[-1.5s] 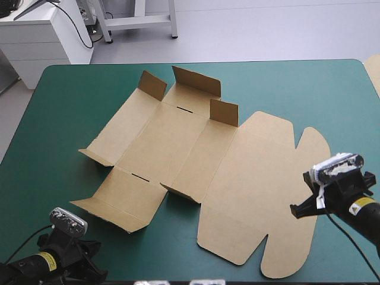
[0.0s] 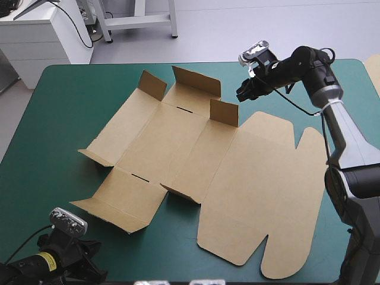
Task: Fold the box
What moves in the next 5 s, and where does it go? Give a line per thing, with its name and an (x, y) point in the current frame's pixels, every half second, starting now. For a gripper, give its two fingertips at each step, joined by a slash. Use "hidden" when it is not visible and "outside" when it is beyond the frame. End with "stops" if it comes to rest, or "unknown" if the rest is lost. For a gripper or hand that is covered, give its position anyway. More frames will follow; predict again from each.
brown cardboard box: (210, 172) (210, 172) (210, 172) (210, 169) (206, 167) (195, 169) (180, 175) (176, 177) (181, 180) (184, 181) (184, 181)
right gripper: (239, 94)/(248, 85) (220, 106)/(227, 96) (220, 115)/(227, 105) (222, 115)/(225, 110) (216, 111)/(217, 108) (201, 112)/(202, 109) (180, 117)/(180, 114) (172, 119)/(172, 115) (175, 121)/(176, 114) (184, 112)/(187, 103) (219, 91)/(223, 82)

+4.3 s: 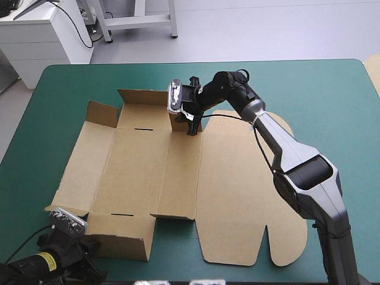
left gripper: (100, 243)/(100, 246) (100, 243)/(100, 246) (100, 243)/(100, 246) (100, 243)/(100, 246) (100, 243)/(100, 246) (98, 246)/(98, 249) (93, 222)/(93, 226) (90, 178)/(91, 182) (78, 155)/(79, 158) (54, 158)/(55, 163) (52, 161)/(53, 165)
right gripper: (176, 122)/(178, 113) (195, 100)/(198, 90) (252, 79)/(257, 73) (279, 86)/(285, 80) (303, 141)/(310, 136) (320, 183)/(327, 179) (326, 199)/(333, 195) stops

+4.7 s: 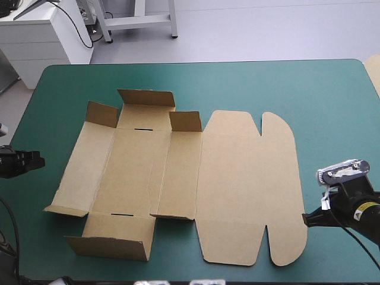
brown cardboard box: (184, 181) (184, 181) (184, 181) (185, 181) (187, 180) (190, 177) (194, 170) (201, 168) (217, 182) (230, 195) (212, 200)
left gripper: (43, 160)/(44, 164) (59, 161)/(59, 166) (75, 163)/(75, 167) (88, 166)/(87, 170) (90, 173)/(90, 177) (94, 173)/(93, 178) (102, 154)/(101, 159) (118, 137)/(117, 141) (156, 125)/(156, 129) (191, 115)/(191, 118) (182, 123)/(182, 126)
right gripper: (326, 199)/(333, 194) (325, 200)/(332, 195) (324, 200)/(331, 195) (323, 200)/(330, 195) (322, 198)/(329, 193) (321, 196)/(328, 191) (321, 196)/(328, 191) (321, 195)/(328, 190) (321, 189)/(328, 184) (321, 183)/(328, 178) (325, 162)/(331, 158)

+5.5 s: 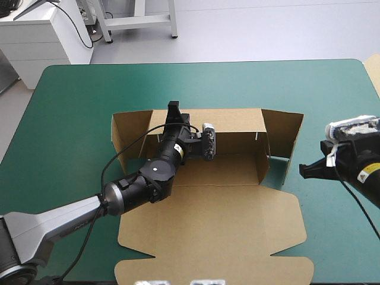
brown cardboard box: (210, 203) (210, 203) (210, 203) (209, 203) (208, 203) (207, 204) (206, 204) (206, 204) (209, 203) (215, 202) (221, 201)
left gripper: (179, 129)/(179, 132) (179, 129)/(179, 132) (179, 129)/(179, 132) (179, 129)/(179, 132) (178, 129)/(178, 132) (178, 129)/(178, 132) (178, 129)/(178, 132) (178, 129)/(178, 132) (182, 127)/(183, 135) (190, 122)/(193, 140) (199, 117)/(203, 146)
right gripper: (321, 146)/(327, 142) (302, 130)/(308, 127) (282, 114)/(289, 111) (269, 109)/(275, 107) (266, 126)/(271, 123) (267, 141)/(271, 137) (267, 154)/(271, 149) (263, 161)/(269, 153) (257, 162)/(267, 152) (257, 156)/(264, 149) (257, 151)/(262, 146)

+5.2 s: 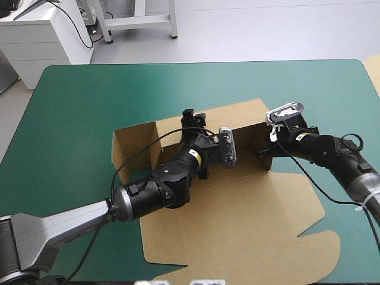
brown cardboard box: (223, 200) (229, 198) (229, 198) (229, 198) (229, 199) (232, 200) (232, 192) (230, 181) (230, 175) stops
left gripper: (202, 115)/(207, 148) (212, 121)/(216, 163) (190, 111)/(201, 148) (135, 104)/(151, 134) (94, 114)/(109, 132) (80, 144)/(85, 148) (75, 146)/(78, 148) (76, 142)/(80, 145) stops
right gripper: (257, 148)/(261, 145) (262, 148)/(265, 145) (262, 148)/(265, 145) (262, 148)/(265, 145) (264, 146)/(267, 143) (268, 143)/(271, 140) (268, 130)/(271, 128) (264, 119)/(270, 118) (262, 111)/(272, 110) (259, 124)/(276, 121) (264, 128)/(271, 126)

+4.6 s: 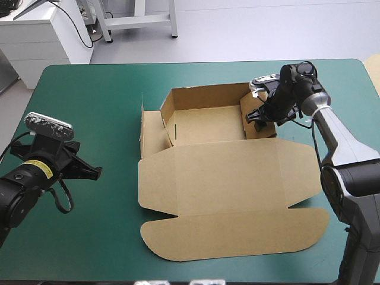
brown cardboard box: (230, 174) (230, 175) (235, 157) (240, 137) (250, 121) (242, 118) (239, 118) (225, 127) (222, 131) (218, 134) (216, 137)
left gripper: (76, 142)/(80, 145) (76, 142)/(80, 145) (70, 141)/(74, 143) (61, 138)/(64, 139) (68, 128)/(73, 130) (100, 120)/(104, 124) (123, 107)/(124, 110) (125, 109)/(126, 112) (131, 105)/(132, 109) (137, 101)/(138, 105) (141, 98)/(142, 103)
right gripper: (258, 129)/(277, 125) (265, 127)/(270, 126) (274, 105)/(278, 104) (286, 84)/(289, 83) (303, 72)/(307, 71) (301, 70)/(305, 68) (299, 69)/(303, 68) (282, 72)/(287, 70) (271, 75)/(275, 73) (259, 78)/(263, 76) (251, 80)/(255, 78)

